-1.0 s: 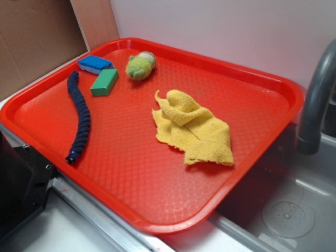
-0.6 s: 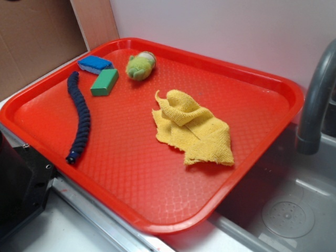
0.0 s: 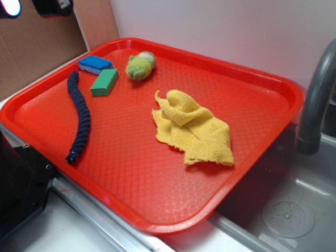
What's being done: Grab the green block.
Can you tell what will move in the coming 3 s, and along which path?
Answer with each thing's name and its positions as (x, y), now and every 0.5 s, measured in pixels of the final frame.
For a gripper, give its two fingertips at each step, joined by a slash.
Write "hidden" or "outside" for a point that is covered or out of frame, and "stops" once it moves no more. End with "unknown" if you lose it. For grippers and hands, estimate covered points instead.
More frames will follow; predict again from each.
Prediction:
green block: (105, 82) (105, 82) (105, 82) (107, 82) (104, 83) (100, 67) (101, 49)
green plush toy: (141, 66) (141, 66) (141, 66) (146, 60) (148, 58) stops
robot's right gripper: (16, 16)/(57, 14) (56, 48)/(94, 45) (81, 72)/(116, 73) (96, 80)/(127, 82) (101, 82)/(124, 83) (100, 62)/(126, 66) (90, 41)/(117, 44)

